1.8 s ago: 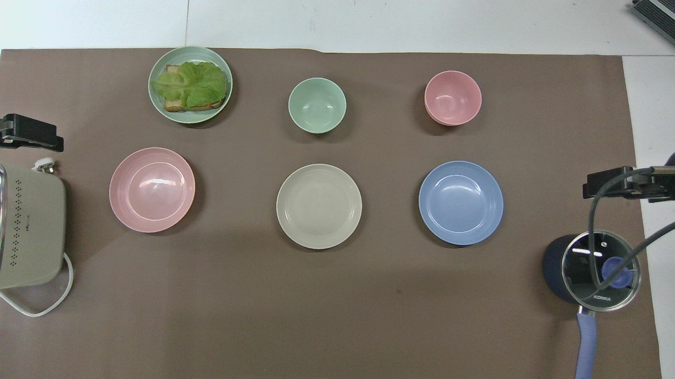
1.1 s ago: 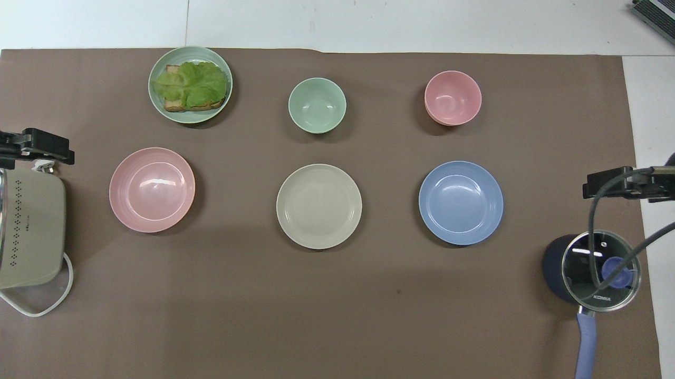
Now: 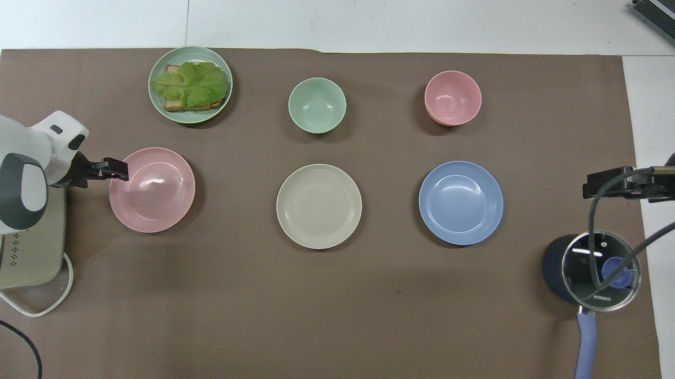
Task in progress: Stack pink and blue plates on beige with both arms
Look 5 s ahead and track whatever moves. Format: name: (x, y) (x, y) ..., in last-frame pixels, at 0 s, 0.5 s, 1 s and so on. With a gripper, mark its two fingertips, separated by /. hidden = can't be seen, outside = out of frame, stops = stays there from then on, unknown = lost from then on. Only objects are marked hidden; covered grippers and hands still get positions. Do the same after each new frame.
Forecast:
pink plate: (152, 189) (152, 189) (154, 187) (158, 178) (192, 171) (268, 190) (319, 204) stops
robot's left gripper: (124, 173)/(86, 180) (135, 184)/(99, 191) (123, 187)/(115, 188) (106, 180)/(104, 181) (149, 172)/(147, 173) (245, 185)/(243, 185) (278, 201)/(276, 201) (274, 201)/(271, 201) (285, 197)/(254, 199) (232, 167)/(194, 172) (118, 151)/(73, 154)
robot's right gripper: (650, 195)/(589, 191) (650, 195)/(589, 191) (650, 195)/(589, 191) (650, 195)/(589, 191) (650, 195)/(589, 191) (655, 195)/(594, 191) (645, 196)/(585, 192) (578, 194)/(530, 193) (533, 190)/(493, 192) (514, 193)/(477, 198) (511, 196)/(482, 203)

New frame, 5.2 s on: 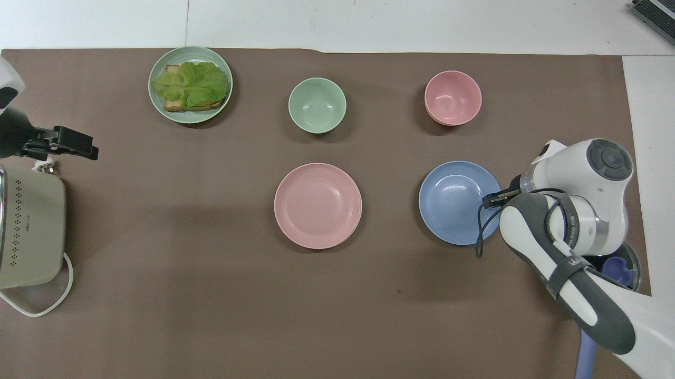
blue plate: (461, 203) (462, 205) (433, 191) (370, 189) (329, 193) (318, 197) (317, 205) stops
robot's left gripper: (91, 151)/(42, 152) (55, 149)/outside stops
robot's right gripper: (509, 199)/(488, 204) (503, 200)/(499, 201) (479, 187)/(477, 187) (407, 193)/(405, 193) (365, 201)/(363, 201) (361, 201)/(357, 200) (398, 183)/(364, 183) (473, 164)/(430, 161) (543, 163)/(491, 155) (628, 169)/(569, 153) (657, 183)/(597, 167)

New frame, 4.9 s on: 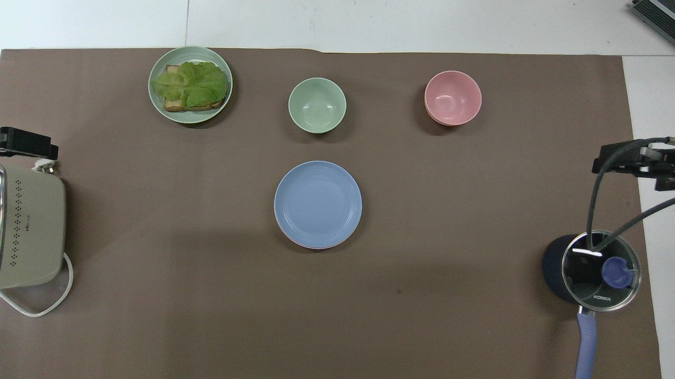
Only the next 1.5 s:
robot's right gripper: (658, 182)/(599, 166) (655, 189)/(595, 176) (660, 193)/(600, 179) (664, 197)/(605, 183)

